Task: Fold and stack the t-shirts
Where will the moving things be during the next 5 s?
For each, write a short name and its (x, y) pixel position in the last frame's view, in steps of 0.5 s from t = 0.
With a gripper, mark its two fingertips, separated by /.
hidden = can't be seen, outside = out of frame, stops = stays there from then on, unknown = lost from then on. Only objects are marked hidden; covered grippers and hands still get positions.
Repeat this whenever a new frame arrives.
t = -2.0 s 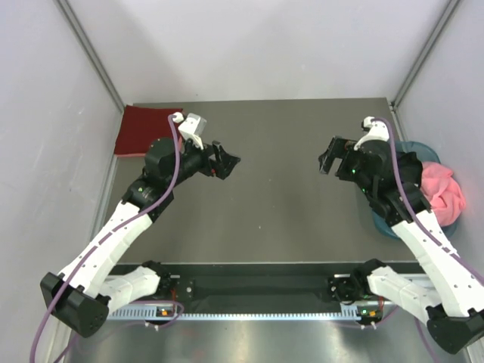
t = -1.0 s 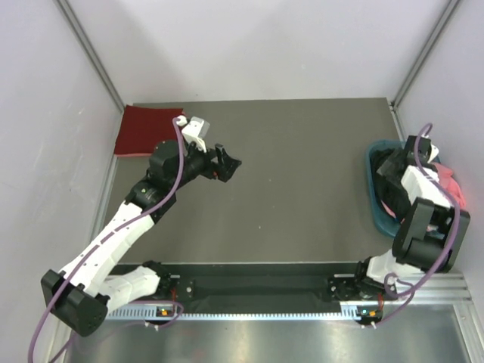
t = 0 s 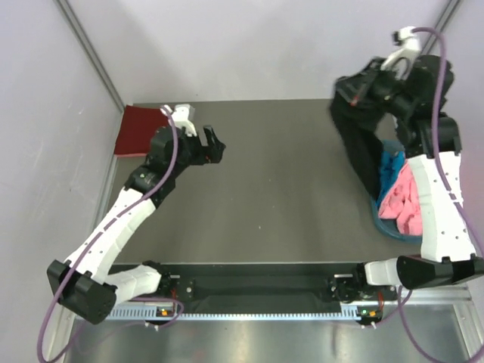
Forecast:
black t-shirt: (363, 138) (289, 157) (253, 175) (225, 190) stops
robot's left gripper: (200, 146)/(223, 145) (178, 154)/(198, 145) (176, 156)/(195, 146) (188, 175)/(205, 165) (188, 177)/(205, 167) (177, 187)/(195, 173) (159, 200)/(169, 183) (168, 202)/(175, 186) (177, 193)/(177, 193) (173, 165)/(173, 165) (172, 171)/(172, 171)
robot's right gripper: (337, 83)/(337, 83) (254, 119)/(254, 119) (245, 103)/(246, 103) (339, 159)/(349, 163) (374, 169)/(380, 173) (394, 187)/(402, 193) (311, 139)/(332, 139) (249, 168)/(263, 161) (241, 166)/(246, 163) (243, 157)/(249, 153) (238, 169)/(242, 166)

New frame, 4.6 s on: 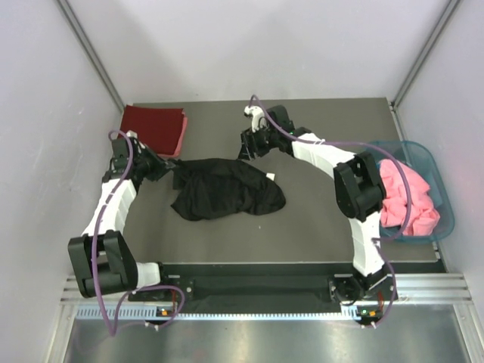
black t-shirt: (225, 188) (225, 188) (244, 174) (246, 187) (247, 188) (247, 188) (247, 188) (253, 184) (262, 177) (256, 182) (265, 175)
robot's left gripper: (173, 166)/(173, 166) (171, 171)/(171, 171) (172, 171)/(172, 171) (173, 198)/(178, 194) (168, 192)/(175, 186) (172, 197)/(180, 192) (174, 196)/(181, 190) (167, 197)/(177, 189) (180, 206)/(190, 200) (184, 212)/(194, 205) (182, 173)/(182, 173)
robot's right gripper: (238, 158)/(248, 152) (241, 166)/(241, 166) (303, 147)/(303, 147) (312, 197)/(322, 197) (264, 162)/(274, 159) (277, 164)/(284, 160) (277, 165)/(280, 163) (302, 141)/(302, 141) (320, 139)/(320, 139) (317, 144)/(317, 144) (331, 129)/(331, 129)

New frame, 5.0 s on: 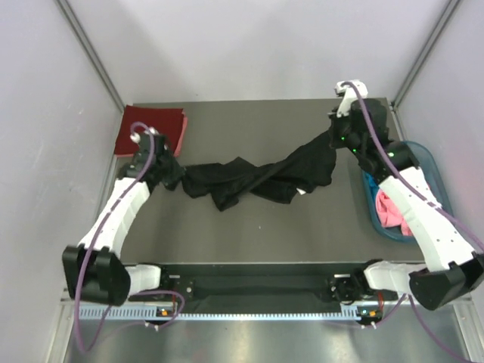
black t-shirt: (265, 175) (267, 178) (273, 179) (292, 157) (295, 182) (281, 193) (277, 194) (277, 194) (277, 194) (278, 194) (290, 194)
robot's left gripper: (182, 172)/(182, 172) (183, 160)/(183, 160) (198, 141)/(198, 141) (178, 121)/(178, 121) (184, 132)/(184, 132) (201, 143)/(208, 140) (237, 219)/(245, 219) (247, 229)/(254, 228) (245, 232)/(252, 232) (251, 229)/(251, 229) (236, 184)/(236, 184)
robot's right gripper: (331, 129)/(331, 129) (370, 123)/(370, 123) (367, 141)/(367, 141) (416, 125)/(416, 125) (431, 117)/(431, 117) (354, 137)/(354, 137) (348, 138)/(348, 138) (347, 139)/(347, 139) (347, 139)/(347, 139) (348, 139)/(348, 139) (357, 136)/(357, 136)

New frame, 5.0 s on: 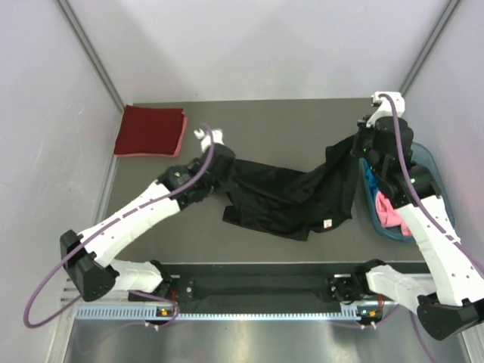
black t-shirt: (290, 194) (272, 141) (290, 186) (282, 212) (286, 210) stops
robot's left gripper: (231, 179)/(231, 179) (164, 83)/(164, 83) (180, 130)/(180, 130) (207, 176)/(207, 176) (214, 158)/(224, 153) (230, 172)/(236, 172) (224, 185)/(231, 187) (224, 188)/(230, 190) (224, 191)/(230, 194) (226, 191)/(226, 191) (223, 173)/(223, 173)
robot's right gripper: (359, 134)/(359, 134) (413, 85)/(413, 85) (448, 108)/(448, 108) (352, 153)/(352, 153) (361, 137)/(361, 137) (352, 136)/(352, 136) (348, 136)/(348, 136) (349, 135)/(349, 135) (350, 135)/(350, 135) (351, 134)/(351, 134) (354, 131)/(354, 131)

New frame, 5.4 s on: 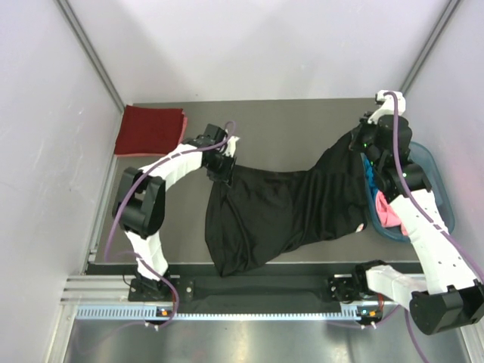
black t-shirt: (286, 206) (286, 206) (286, 206) (286, 206) (287, 205) (287, 204) (287, 204) (287, 204) (288, 203) (284, 167) (292, 122)
robot's left gripper: (226, 184)/(231, 185) (222, 186)/(229, 189) (224, 190)/(227, 192) (225, 190)/(225, 190) (221, 180)/(224, 181) (221, 194)/(225, 195) (223, 192)/(227, 193) (225, 193)/(226, 193) (225, 182)/(225, 182) (200, 116)/(200, 116) (112, 71)/(112, 71)
robot's right gripper: (355, 129)/(355, 129) (357, 129)/(357, 129) (358, 129)/(358, 129) (358, 129)/(358, 129) (363, 129)/(363, 129) (366, 128)/(366, 128) (366, 129)/(366, 129) (366, 129)/(366, 129) (366, 129)/(366, 129) (383, 101)/(383, 101) (471, 80)/(471, 80)

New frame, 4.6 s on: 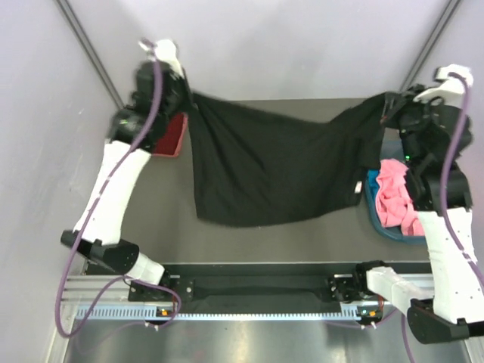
black t-shirt: (284, 162) (293, 130) (296, 188) (274, 214) (259, 188) (259, 189) (259, 190) (259, 196) (259, 203) stops
robot's left gripper: (190, 94)/(190, 94) (106, 75)/(106, 75) (104, 99)/(104, 99) (176, 127)/(176, 127) (182, 127)/(182, 127) (184, 121)/(184, 121) (185, 127)/(185, 127) (183, 142)/(183, 142) (181, 161)/(181, 161) (175, 168)/(175, 168) (174, 171)/(175, 171)
robot's right gripper: (391, 92)/(391, 92) outside outside (359, 95)/(359, 95) (317, 95)/(317, 95) (318, 97)/(318, 97) (334, 113)/(334, 113) (335, 143)/(335, 143) (335, 177)/(335, 177) (334, 194)/(334, 194) (332, 197)/(334, 198)

